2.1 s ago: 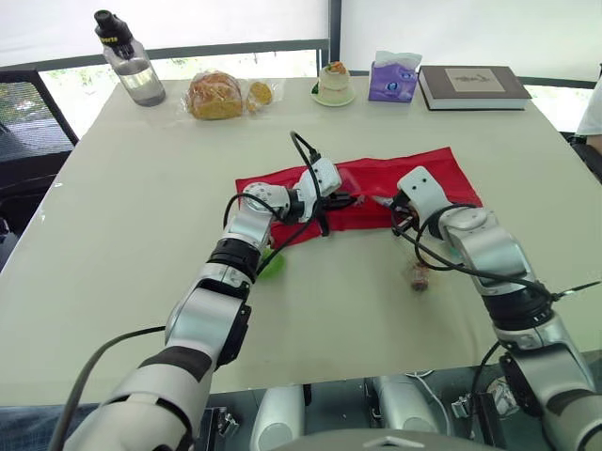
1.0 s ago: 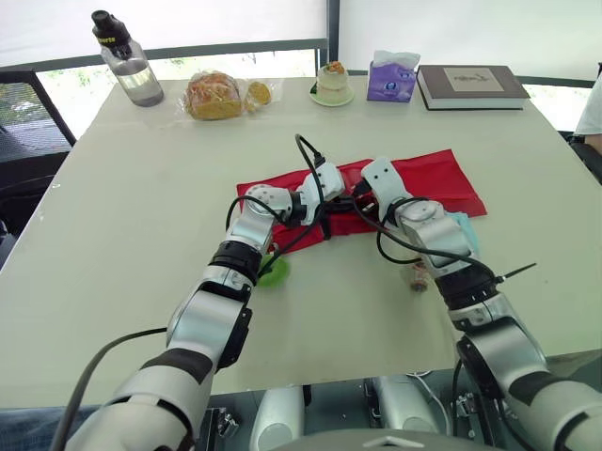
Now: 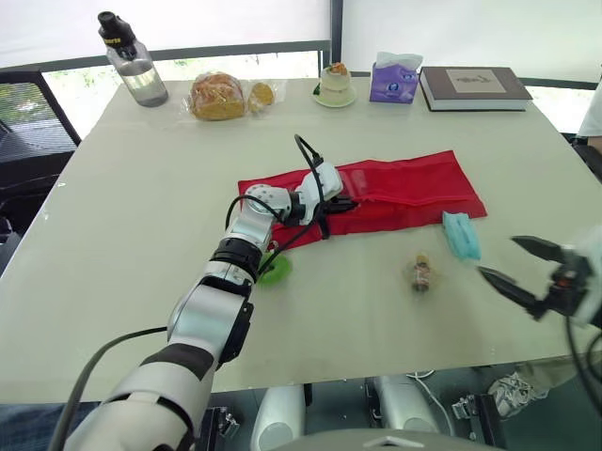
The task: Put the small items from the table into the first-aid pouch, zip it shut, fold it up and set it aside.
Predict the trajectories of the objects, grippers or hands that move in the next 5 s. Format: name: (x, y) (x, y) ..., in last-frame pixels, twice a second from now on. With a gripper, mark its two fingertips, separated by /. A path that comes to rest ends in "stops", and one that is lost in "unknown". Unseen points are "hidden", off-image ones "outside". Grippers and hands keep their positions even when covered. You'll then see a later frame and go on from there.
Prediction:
red first-aid pouch: (361, 198) (357, 197) (350, 191) (336, 183) (334, 180) (343, 183) (354, 190) (364, 200) (367, 203) stops
small white roll: (352, 180) (348, 180) (342, 177) (328, 169) (325, 167) (334, 170) (342, 176) (347, 184) (351, 188) stops
small brown wrapped bottle: (420, 272) (420, 272) (420, 272) (421, 273) (425, 274) (428, 271) (423, 259) (410, 248) hidden hidden hidden
green ring zipper pull: (273, 269) (270, 266) (267, 257) (260, 244) (259, 241) (268, 248) (273, 256) (275, 266) (277, 274) (278, 278) (279, 280)
left gripper: (358, 201)/(358, 205) (352, 201)/(352, 205) (341, 194)/(341, 198) (325, 183)/(326, 187) (327, 180)/(328, 184) (338, 184)/(339, 188) (349, 191)/(350, 195) (359, 199)/(359, 203) (364, 204)/(364, 208) (366, 207)/(366, 210) (366, 208)/(366, 212)
right gripper: (477, 267)/(510, 238) (553, 284)/(587, 248) (525, 290)/(558, 255) (455, 282)/(495, 263) (414, 277)/(456, 269) (418, 283)/(442, 278) (421, 274)/(434, 269) (405, 253)/(417, 246) (393, 225)/(403, 219) (384, 211)/(394, 203) (381, 211)/(395, 201)

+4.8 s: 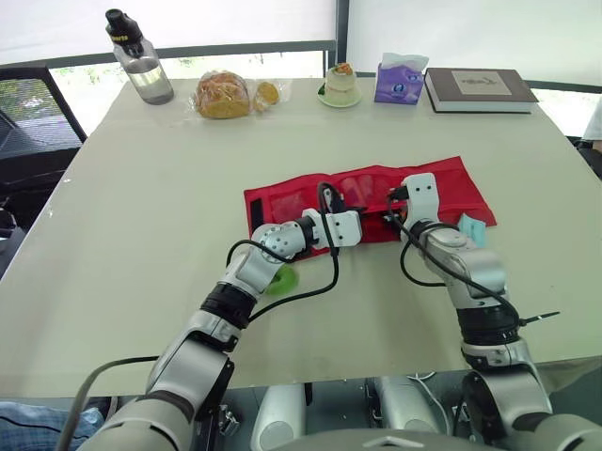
red first-aid pouch: (369, 206) (366, 204) (343, 195) (318, 195) (301, 195) stops
small white roll: (352, 191) (348, 189) (326, 179) (303, 179) (287, 179) (287, 179) (287, 179) hidden hidden hidden hidden
small brown wrapped bottle: hidden hidden (353, 188) (332, 187) (315, 186) hidden hidden hidden hidden hidden hidden
green ring zipper pull: (278, 279) (278, 276) (267, 256) (238, 252) (214, 252) stops
left gripper: (366, 208)/(366, 211) (361, 206)/(361, 210) (334, 196)/(334, 200) (307, 198)/(307, 202) (294, 196)/(295, 202) (328, 190)/(330, 208) (361, 183)/(365, 213) (376, 183)/(380, 210) (379, 188)/(381, 202) (381, 192)/(382, 195) (383, 191)/(384, 195)
right gripper: (381, 208)/(391, 199) (385, 221)/(405, 208) (414, 246)/(455, 229) (488, 261)/(534, 237) (493, 269)/(535, 238) (480, 269)/(521, 239) (466, 270)/(506, 241) outside outside outside outside

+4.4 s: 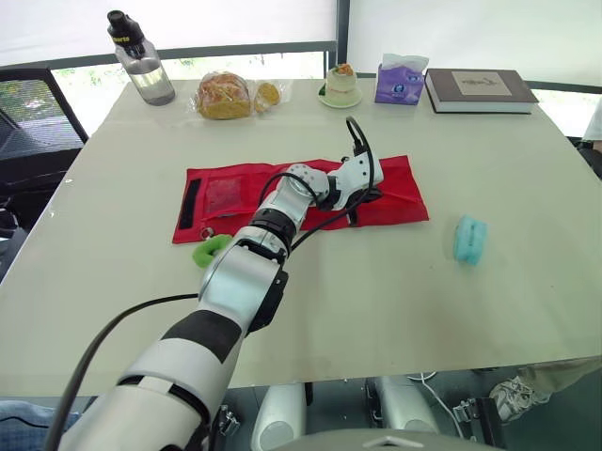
red first-aid pouch: (301, 196) (303, 196) (304, 196) (306, 196) (307, 197) (310, 198) (313, 200) (316, 202) (321, 207) (327, 206) (329, 206)
light blue packet: (468, 240) (471, 238) (475, 236) (472, 234) (444, 237) (425, 229) (412, 215) (412, 226) (414, 199) (417, 196) (417, 193)
left gripper: (381, 192)/(382, 195) (383, 191)/(384, 195) (385, 190)/(386, 194) (387, 190)/(388, 194) (389, 193)/(390, 196) (393, 195)/(393, 198) (396, 197)/(397, 200) (401, 202)/(401, 206) (407, 208)/(407, 211) (413, 195)/(418, 210) (394, 187)/(402, 216)
right gripper: outside outside outside (457, 247)/(479, 241) (437, 246)/(451, 242) (423, 236)/(433, 232) (413, 220)/(423, 215) (415, 244)/(423, 241) (406, 215)/(414, 211) (425, 230)/(443, 222) (434, 237)/(462, 229)

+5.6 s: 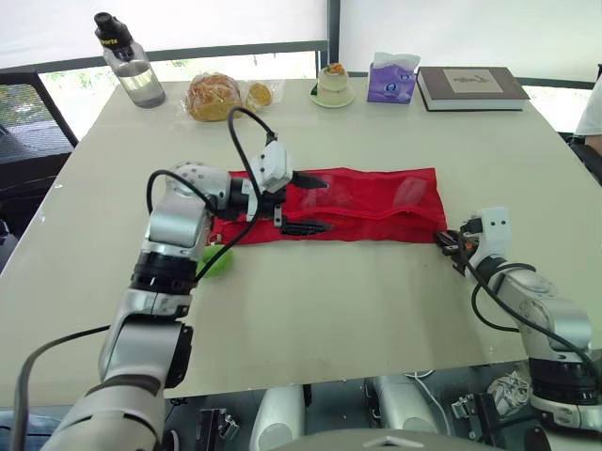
red first-aid pouch: (326, 205) (389, 216) (399, 216) (400, 217) (401, 217) (402, 215) (416, 216) (425, 214) (429, 214) (421, 212) (407, 212)
small white roll: (311, 191) (373, 201) (379, 202) (380, 203) (382, 203) (383, 203) (395, 202) (404, 201) (408, 201) (400, 200) (390, 200)
small brown wrapped bottle: (340, 196) (404, 205) (411, 206) (412, 207) (414, 207) (415, 206) (427, 205) (437, 204) (440, 204) (431, 203) (420, 204)
light blue packet: (409, 193) (474, 197) (482, 200) (483, 201) (484, 201) (486, 200) (496, 199) (505, 198) (507, 199) (499, 197) (490, 196)
green ring zipper pull: (213, 260) (267, 271) (276, 272) (276, 272) (286, 273) (291, 266) (305, 267) (313, 263) (323, 257) (354, 241) (443, 220)
left gripper: (329, 184)/(332, 226) (313, 195)/(325, 239) (270, 200)/(292, 225) (274, 225)/(286, 230) (307, 225)/(308, 229) (306, 223)/(306, 227) (322, 227)/(322, 232) (333, 224)/(333, 228) (334, 223)/(334, 227) (325, 226)/(325, 230) (311, 227)/(311, 231)
right gripper: (435, 235)/(441, 232) (502, 230)/(507, 225) (489, 246)/(530, 225) (432, 260)/(459, 221) (422, 259)/(449, 215) (399, 265)/(422, 219) (338, 272)/(354, 231) (305, 288)/(319, 247) (311, 288)/(319, 252) (358, 246)/(363, 239) (444, 229)/(450, 224)

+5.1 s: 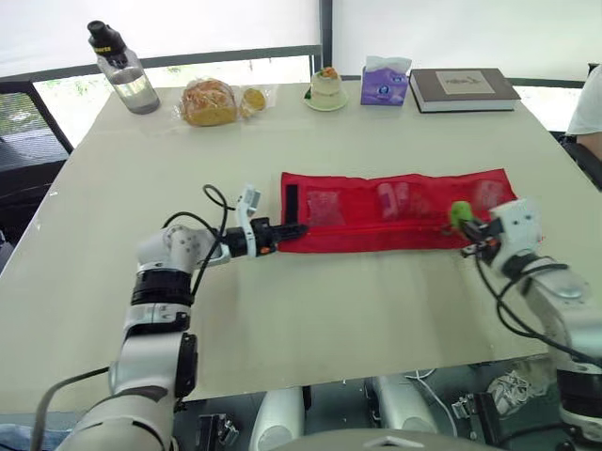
red first-aid pouch: (404, 212) (385, 221) (365, 229) (364, 231) (368, 230) (366, 230) (354, 230) (335, 231) (320, 232) (324, 231) (328, 230)
small white roll: (388, 200) (368, 208) (349, 215) (348, 217) (351, 216) (349, 216) hidden hidden hidden hidden hidden
small brown wrapped bottle: (418, 204) (400, 211) (382, 218) (381, 221) (384, 220) (382, 219) hidden hidden hidden hidden hidden
light blue packet: (488, 195) (471, 201) (453, 207) (452, 211) (455, 211) (454, 209) hidden hidden hidden hidden hidden
green ring zipper pull: (461, 216) (483, 221) (505, 226) (520, 230) (524, 231) (522, 231) (478, 228) (405, 225) (340, 226) (310, 244) (308, 246)
left gripper: (308, 227)/(308, 231) (286, 240)/(286, 244) (265, 252)/(265, 256) (244, 232)/(256, 249) (287, 214)/(297, 255) (331, 210)/(334, 261) (328, 202)/(334, 252) (312, 194)/(324, 239) (289, 195)/(306, 232) (236, 238)/(261, 250) (254, 235)/(261, 239)
right gripper: (461, 225)/(468, 221) (478, 226)/(500, 224) (495, 226)/(533, 227) (487, 239)/(508, 237) (477, 239)/(485, 233) (477, 235)/(485, 230) (446, 242)/(452, 234) (395, 252)/(399, 240) (355, 257)/(360, 237) (360, 242)/(376, 198) (361, 235)/(378, 185)

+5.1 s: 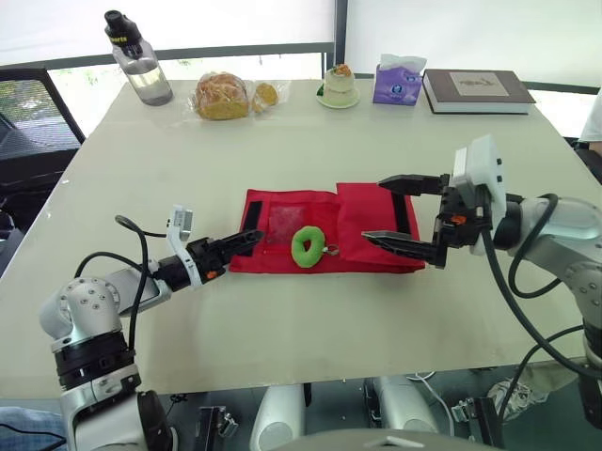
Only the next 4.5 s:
red first-aid pouch: (329, 230) (313, 228) (311, 228) (331, 229) (351, 230) (359, 232) stops
green ring zipper pull: (309, 246) (296, 244) (295, 246) (313, 252) (331, 259) hidden hidden hidden hidden hidden
left gripper: (262, 232)/(263, 236) (240, 223)/(241, 227) (248, 218)/(248, 223) (301, 221)/(300, 225) (353, 223)/(352, 228) (377, 238)/(376, 242) (383, 234)/(387, 253) (397, 229)/(398, 239) (413, 234)/(412, 237) (418, 255)/(417, 259)
right gripper: (361, 234)/(377, 183) (356, 217)/(365, 191) (359, 208)/(364, 198) (376, 213)/(379, 206) (393, 217)/(395, 213) (443, 254)/(459, 229) (457, 272)/(477, 242) stops

